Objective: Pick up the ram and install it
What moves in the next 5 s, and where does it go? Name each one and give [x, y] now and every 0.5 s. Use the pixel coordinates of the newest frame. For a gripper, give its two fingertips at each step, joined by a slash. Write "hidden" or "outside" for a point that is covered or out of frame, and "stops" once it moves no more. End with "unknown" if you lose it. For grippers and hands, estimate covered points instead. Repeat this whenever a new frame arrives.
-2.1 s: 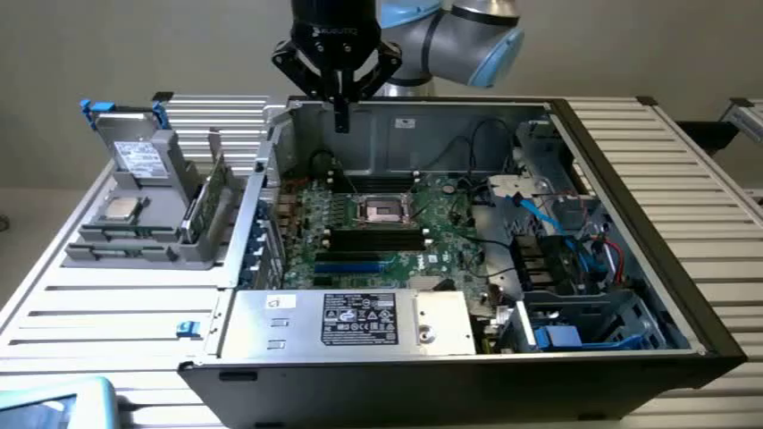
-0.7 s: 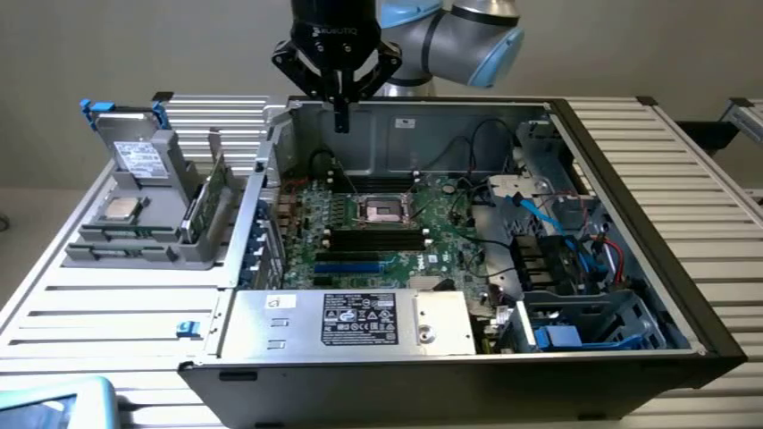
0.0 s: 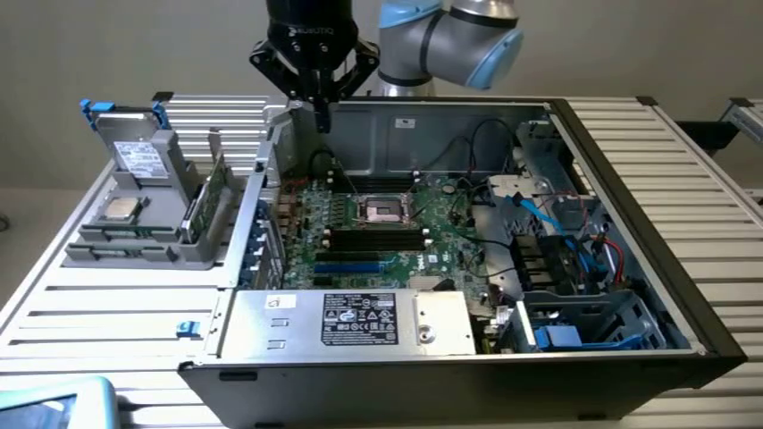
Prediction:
gripper: [322, 127]/[321, 127] [302, 127]/[301, 127] [282, 128]/[281, 128] [262, 127]/[262, 127] [243, 127]/[242, 127] [224, 127]/[223, 127] [204, 128]/[204, 128] [185, 130]/[184, 130] [166, 132]/[165, 132] [146, 134]/[146, 134] [127, 136]/[127, 136]

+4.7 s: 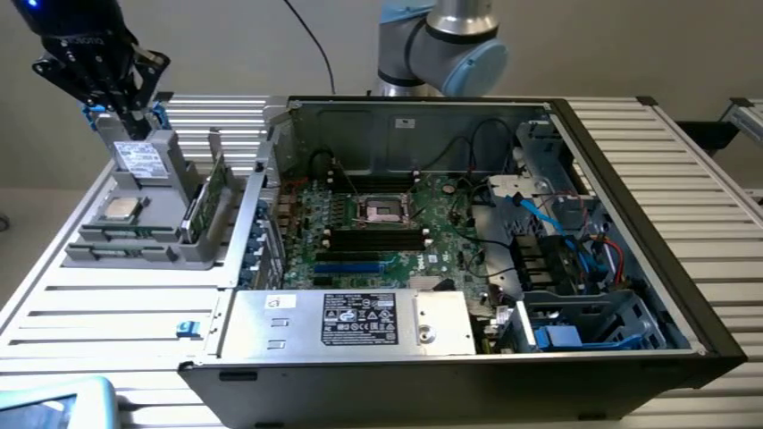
gripper: [139, 134]/[138, 134] [120, 136]/[119, 136] [101, 138]/[100, 138] [84, 141]/[83, 141] [82, 146]/[81, 146] [76, 146]/[75, 146] stops

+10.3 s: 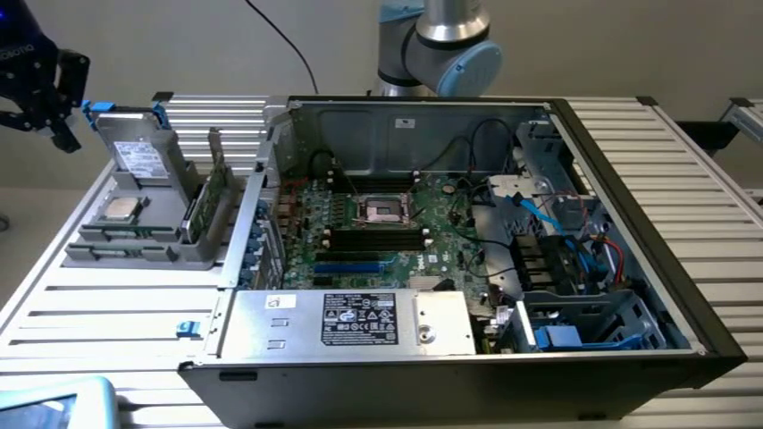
gripper: [69, 147]/[68, 147] [68, 148]/[67, 148] [67, 149]/[67, 149] [66, 149]/[66, 150] [66, 150]/[65, 150] [65, 151]/[65, 152] [65, 151]/[65, 152] [68, 148]/[61, 155] [73, 143]/[56, 160] [76, 144]/[56, 163] [79, 150]/[60, 169]

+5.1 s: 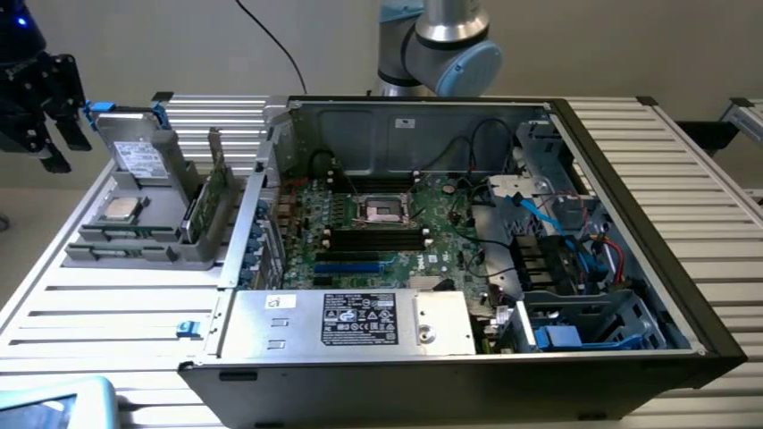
gripper: [80, 151]/[61, 171] [84, 157]/[65, 177] [87, 163]/[69, 183] [91, 169]/[73, 189] [94, 176]/[77, 196] [101, 182]/[85, 203] [105, 188]/[89, 209] [109, 193]/[93, 214] [112, 199]/[97, 219] [115, 204]/[100, 224] [118, 209]/[103, 230]

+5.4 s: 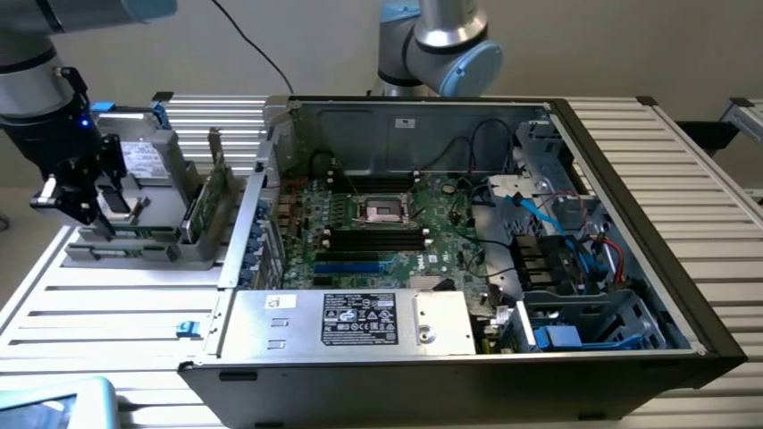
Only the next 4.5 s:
gripper: [120, 213]/[106, 234] [122, 218]/[108, 239] [125, 223]/[111, 244] [128, 228]/[115, 249] [131, 232]/[118, 253] [133, 234]/[119, 255] [134, 236]/[121, 257] stops

